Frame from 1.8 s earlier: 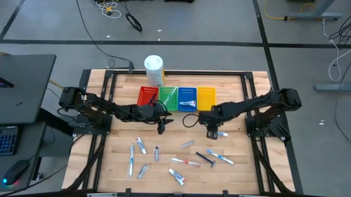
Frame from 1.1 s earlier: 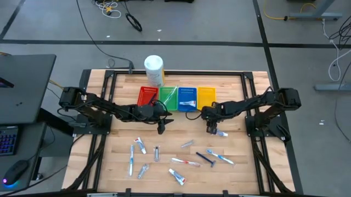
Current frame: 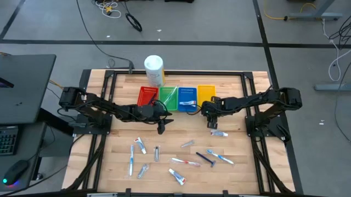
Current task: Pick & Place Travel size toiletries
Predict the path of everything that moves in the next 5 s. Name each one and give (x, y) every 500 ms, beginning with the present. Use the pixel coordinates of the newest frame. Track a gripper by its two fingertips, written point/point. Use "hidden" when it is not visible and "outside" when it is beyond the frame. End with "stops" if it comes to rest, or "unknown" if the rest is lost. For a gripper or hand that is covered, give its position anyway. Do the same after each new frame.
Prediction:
robot's left gripper: (172, 115)/(174, 120) (172, 115)/(174, 120) (172, 115)/(174, 120) (172, 115)/(174, 120) (172, 115)/(174, 120) (172, 115)/(174, 120) (173, 115)/(175, 121) (153, 111)/(156, 117) (143, 123)/(146, 129) (140, 133)/(144, 138) (140, 135)/(144, 140)
robot's right gripper: (208, 117)/(209, 111) (208, 117)/(208, 112) (209, 118)/(209, 116) (207, 112)/(207, 110) (208, 98)/(209, 96) (205, 99)/(206, 97) (201, 101)/(203, 96) (188, 111)/(188, 106) (188, 109)/(188, 104) (183, 100)/(184, 94) (183, 96)/(184, 90)

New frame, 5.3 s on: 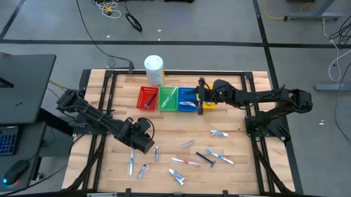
dark blue razor: (206, 159) (206, 159) (206, 159) (206, 159) (206, 159) (206, 159) (205, 159) (199, 157) (189, 151) (179, 145) (175, 142)
robot's left gripper: (143, 129)/(148, 134) (162, 122)/(165, 129) (169, 124)/(171, 131) (169, 130)/(170, 137) (167, 130)/(169, 137) (167, 130)/(168, 137) (171, 133)/(172, 140) (172, 132)/(173, 140) (173, 136)/(172, 144) stops
robot's right gripper: (184, 100)/(185, 94) (198, 137)/(198, 132) (204, 162)/(204, 157) (204, 162)/(205, 156) (207, 159)/(209, 153) (208, 161)/(209, 156) (209, 159)/(210, 157) (203, 160)/(204, 159) (189, 149)/(189, 147) (177, 142)/(177, 141) (177, 142)/(177, 140)

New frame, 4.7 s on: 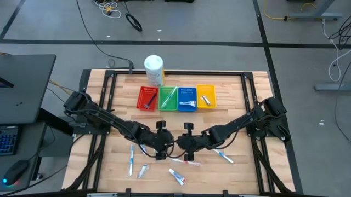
dark blue razor: (175, 142) (175, 141) (174, 140) hidden hidden hidden hidden hidden hidden hidden (152, 102)
robot's left gripper: (173, 137)/(173, 145) (173, 140)/(173, 142) (172, 139)/(173, 141) (167, 130)/(168, 132) (156, 109)/(157, 110) (149, 97)/(150, 98) (151, 97)/(152, 98) (151, 95)/(153, 96) (152, 100)/(154, 101) (150, 100)/(153, 103) (163, 103)/(165, 108)

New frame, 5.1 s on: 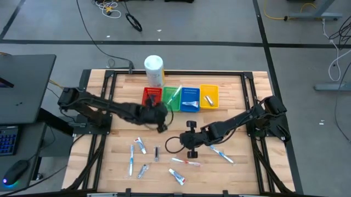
red wrapped toothbrush: (185, 162) (185, 162) (185, 162) (185, 162) (185, 161) (185, 159) (184, 159) (179, 154) (173, 146) (170, 140) (169, 138)
robot's left gripper: (165, 110)/(167, 115) (164, 129)/(165, 134) (164, 130)/(165, 135) (163, 130)/(165, 135) (163, 132)/(165, 136) (163, 132)/(165, 136) (163, 132)/(165, 136) (163, 131)/(165, 136) (168, 133)/(169, 138) stops
robot's right gripper: (183, 142)/(183, 139) (191, 153)/(190, 149) (198, 164)/(197, 159) (200, 168)/(199, 162) (197, 166)/(196, 161) (197, 160)/(197, 154) (196, 159)/(196, 156) (192, 155)/(192, 152) (183, 145)/(183, 142) (178, 141)/(178, 138) (178, 137)/(178, 134)

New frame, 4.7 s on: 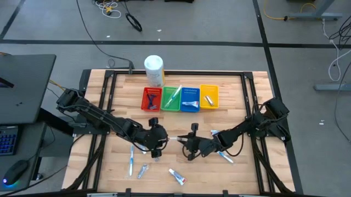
red wrapped toothbrush: (169, 138) (168, 137) (167, 135) (166, 130) (163, 113) hidden hidden hidden (172, 97) stops
robot's left gripper: (168, 136)/(168, 141) (168, 135)/(168, 140) (168, 135)/(168, 137) (165, 132)/(165, 133) (164, 108)/(166, 109) (172, 96)/(173, 96) (173, 95)/(175, 96) (175, 96)/(177, 97) (172, 93)/(177, 96) (169, 103)/(171, 106) (161, 125)/(163, 129)
robot's right gripper: (178, 140)/(178, 137) (177, 136)/(177, 133) (177, 137)/(177, 133) (181, 138)/(182, 133) (182, 139)/(183, 134) (181, 139)/(182, 135) (181, 140)/(181, 135) (181, 140)/(181, 135) (181, 140)/(181, 135) (181, 140)/(181, 135) (187, 145)/(186, 139)

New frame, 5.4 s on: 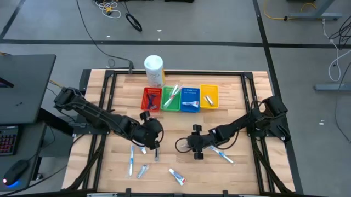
small toothpaste tube: hidden hidden hidden hidden hidden hidden (206, 126) (202, 118) (196, 109) (190, 100) (189, 98)
robot's left gripper: (161, 126)/(162, 130) (161, 126)/(162, 130) (161, 126)/(162, 130) (161, 126)/(162, 130) (161, 126)/(162, 130) (161, 126)/(162, 130) (156, 115)/(158, 119) (155, 111)/(157, 115) (155, 110)/(157, 114) (155, 107)/(157, 111) (155, 105)/(158, 108)
robot's right gripper: (188, 147)/(188, 140) (191, 146)/(191, 139) (204, 141)/(205, 135) (223, 137)/(224, 130) (222, 135)/(223, 130) (221, 135)/(222, 132) (214, 133)/(214, 129) (188, 109)/(190, 105) (189, 97)/(191, 94) (191, 95)/(193, 91) (184, 111)/(185, 105)

